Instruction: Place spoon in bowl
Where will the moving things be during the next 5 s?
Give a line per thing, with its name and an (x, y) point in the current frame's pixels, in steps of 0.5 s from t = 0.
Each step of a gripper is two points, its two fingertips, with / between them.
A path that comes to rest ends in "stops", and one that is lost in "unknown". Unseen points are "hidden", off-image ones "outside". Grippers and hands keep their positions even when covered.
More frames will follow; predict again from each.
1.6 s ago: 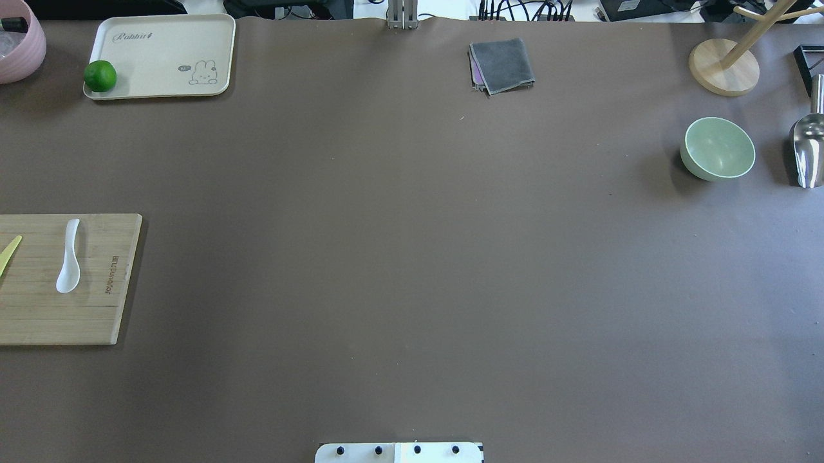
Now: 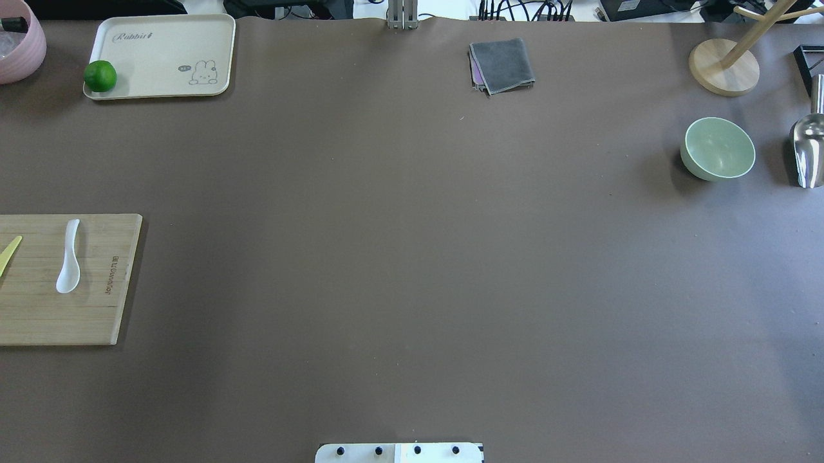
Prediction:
light green bowl: (717, 149) (717, 149) (717, 149) (717, 149) (717, 149) (702, 150) (675, 155) (544, 217) (466, 278) (428, 312) (423, 318)
robot's left gripper: outside outside outside outside outside outside outside/(23, 227) (20, 213)/(64, 215) (40, 222)/(83, 225) (59, 232)/(98, 235) (76, 236)/(99, 237)
robot's right gripper: outside outside (768, 158)/(809, 160) (737, 162)/(776, 163) (734, 164)/(761, 166) (742, 165)/(744, 165) (676, 166)/(678, 167) (568, 232)/(570, 233) (495, 285)/(497, 286) (460, 316)/(462, 317) (442, 329)/(449, 330)

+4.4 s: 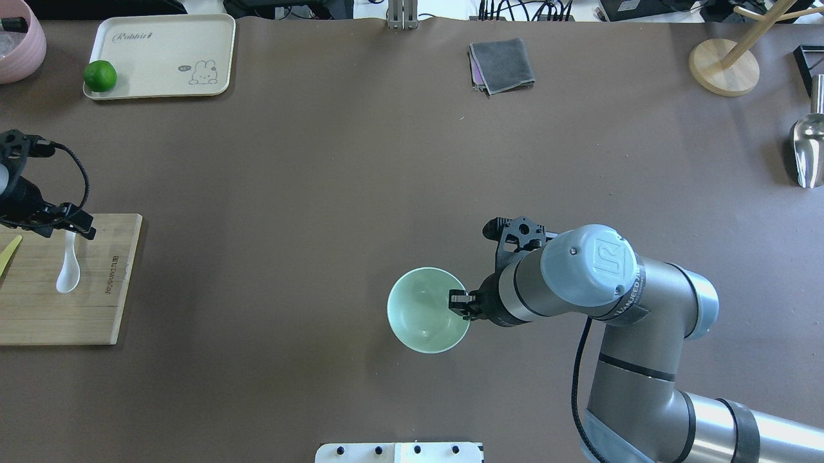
light green bowl: (429, 310) (424, 317) (420, 324) (416, 329) stops
white soup spoon: (70, 258) (74, 256) (78, 254) (81, 252) (200, 251) (331, 281) (408, 313) stops
robot's left gripper: (56, 232)/(96, 234) (72, 235)/(100, 237) (89, 235)/(93, 236) (127, 219)/(131, 219) (232, 221)/(236, 220) (336, 250)/(340, 248) (404, 280)/(408, 278) (381, 279)/(413, 269) (246, 226)/(296, 222) (57, 199)/(102, 217) outside
robot's right gripper: (466, 312)/(469, 312) (445, 328)/(448, 329) (427, 322)/(460, 327) (458, 283)/(510, 296) (539, 254)/(592, 262) (618, 238)/(670, 241) (672, 238)/(725, 238) (696, 241)/(750, 240) (752, 236)/(806, 233) outside outside

